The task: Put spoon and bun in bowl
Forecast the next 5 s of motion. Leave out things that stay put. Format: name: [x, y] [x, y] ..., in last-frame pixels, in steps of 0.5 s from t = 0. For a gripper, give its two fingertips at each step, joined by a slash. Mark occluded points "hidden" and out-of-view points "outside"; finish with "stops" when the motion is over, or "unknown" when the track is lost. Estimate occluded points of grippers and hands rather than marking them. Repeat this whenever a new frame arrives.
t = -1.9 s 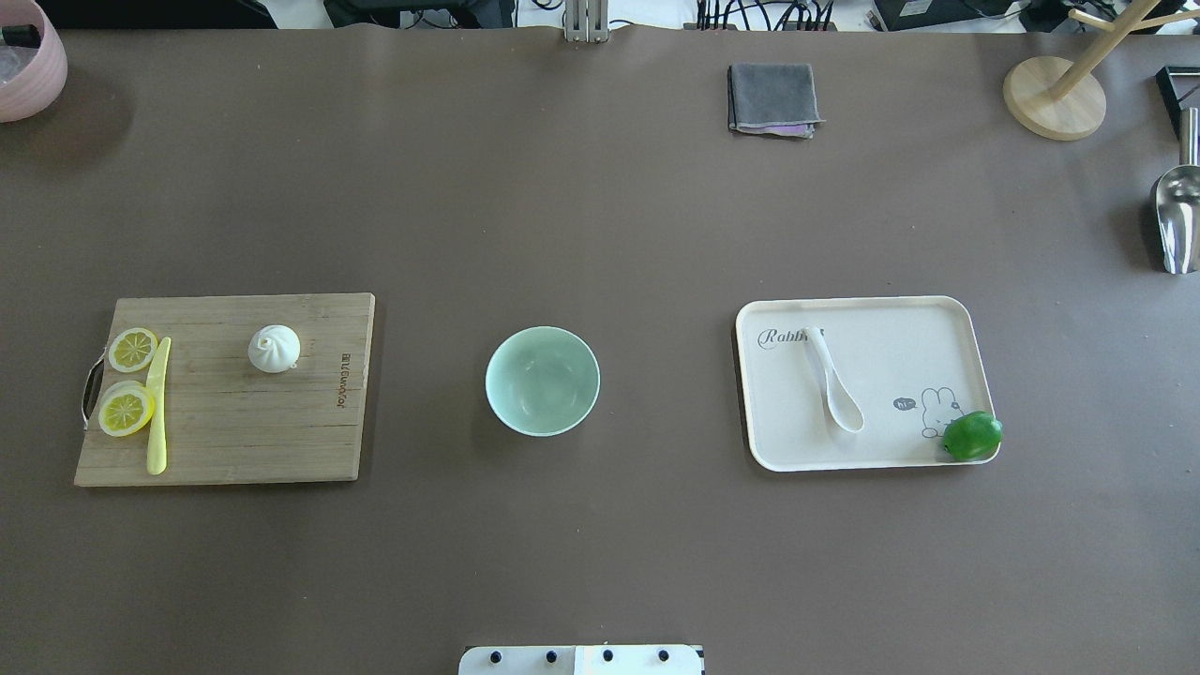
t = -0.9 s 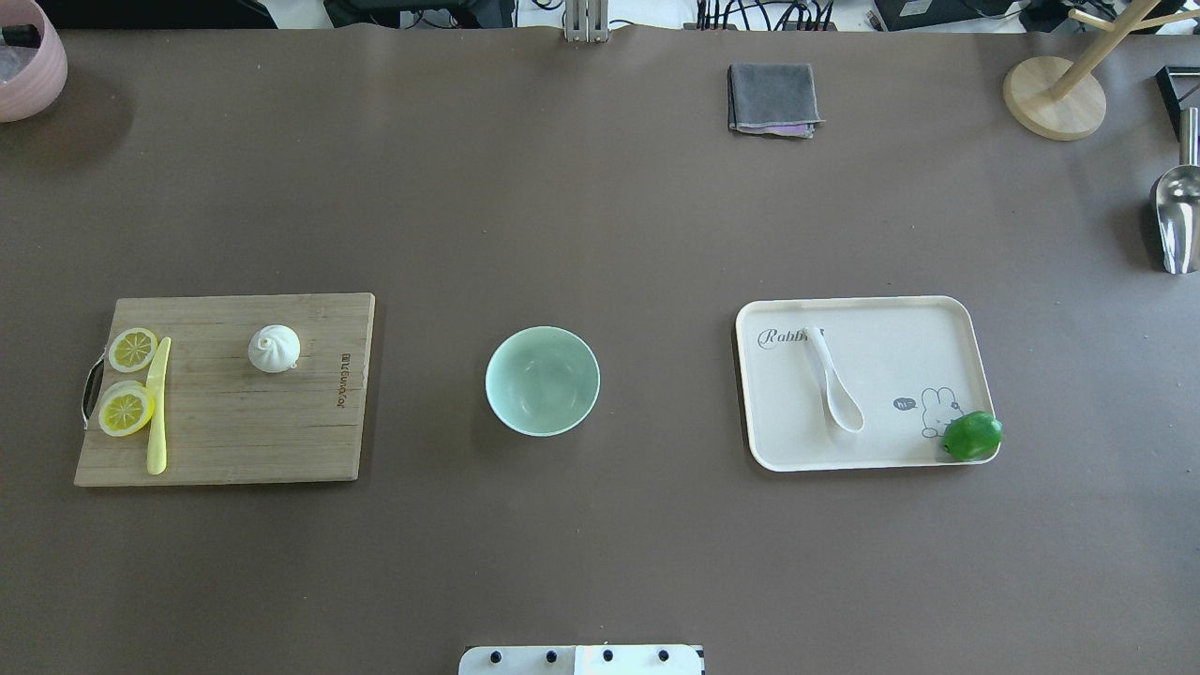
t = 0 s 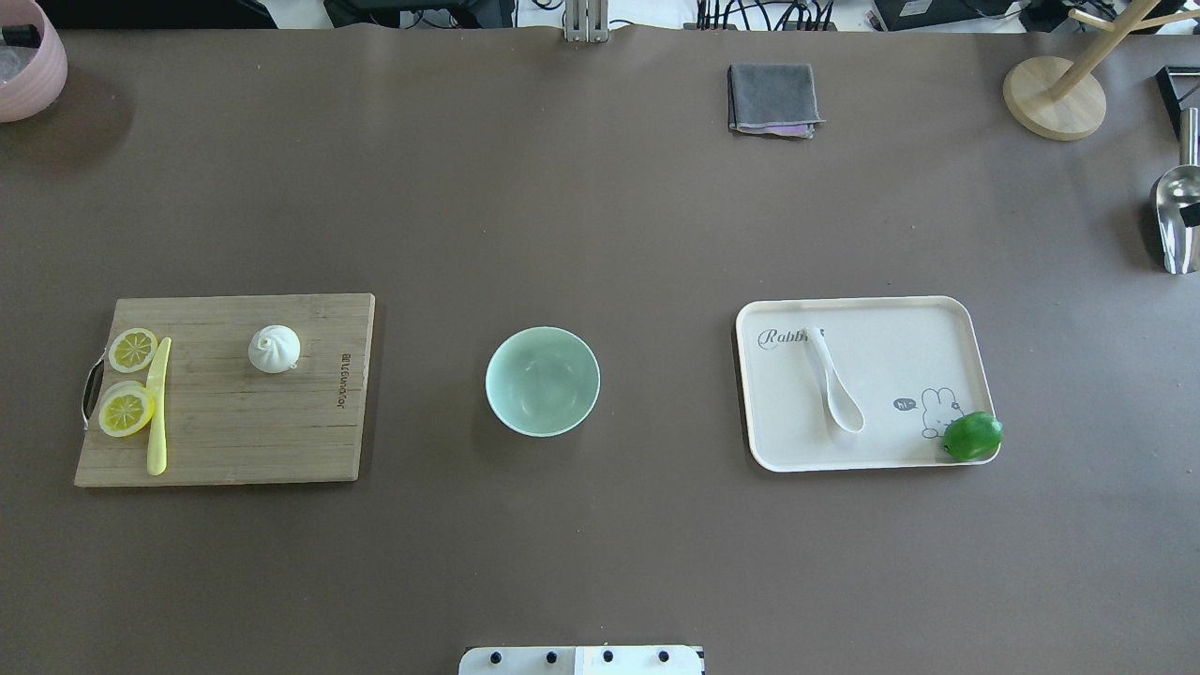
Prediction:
white ceramic spoon: [836, 386] [836, 386] [836, 386] [837, 386] [838, 384] [822, 379] [722, 367] hidden hidden hidden [557, 375]
robot's left gripper: outside outside/[9, 218] outside/[58, 229] [1, 200]/[59, 227] [1, 200]/[59, 228] [1, 200]/[59, 228] [1, 201]/[59, 228] [1, 202]/[59, 229] [1, 203]/[59, 230] [3, 205]/[61, 231] [100, 238]/[161, 258]
robot's right gripper: [1179, 218]/outside [1000, 257]/[1070, 244] [848, 328]/[915, 311] [809, 362]/[866, 343] [814, 374]/[847, 362] [812, 366]/[817, 365] [723, 345]/[728, 346] [618, 356]/[622, 359] [571, 365]/[575, 369] [552, 337]/[589, 369] [624, 259]/[695, 295]

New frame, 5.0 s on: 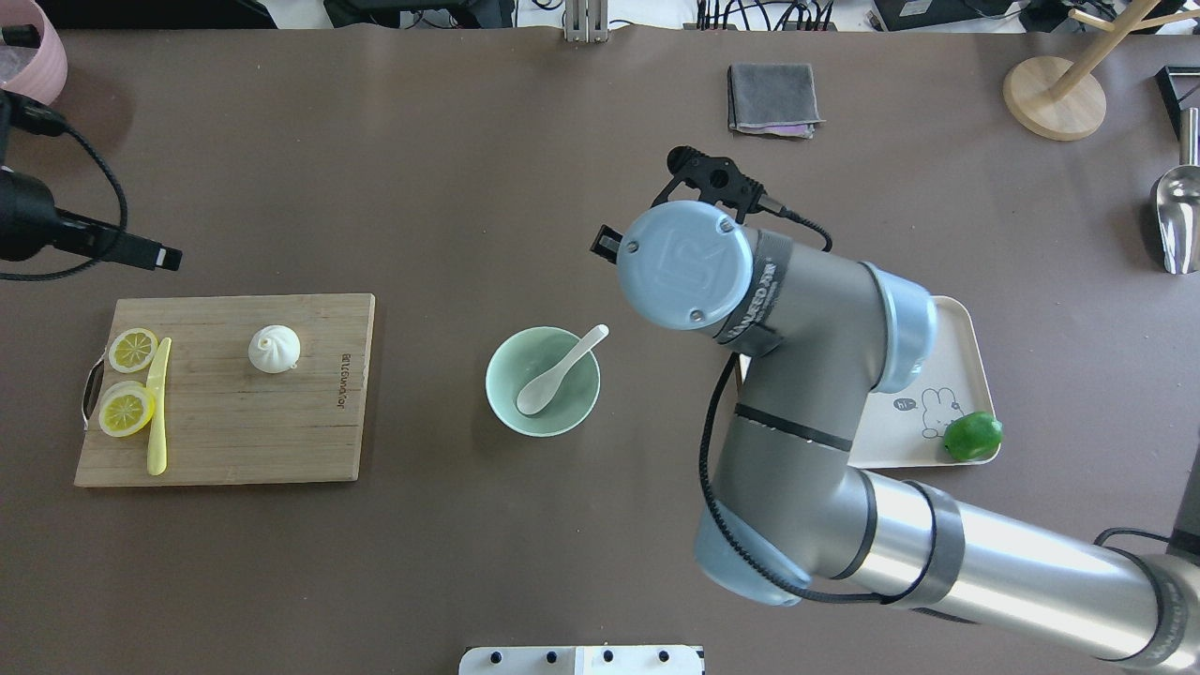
white steamed bun: [274, 349] [274, 349] [274, 349] [288, 333] [405, 316] [487, 341] [529, 379] stops
robot's left gripper: [104, 240]/[165, 260] [201, 307]/[263, 326] [237, 332]/[282, 348] [270, 324]/[280, 327] [386, 304]/[394, 305] [476, 332]/[480, 332] [506, 353]/[521, 353] [420, 331]/[489, 340] [201, 225]/[269, 252] outside outside
robot's right gripper: [627, 258]/[698, 293] [787, 203]/[870, 210] [929, 176]/[1009, 168] [1048, 163]/[1124, 147] outside outside outside outside outside outside outside

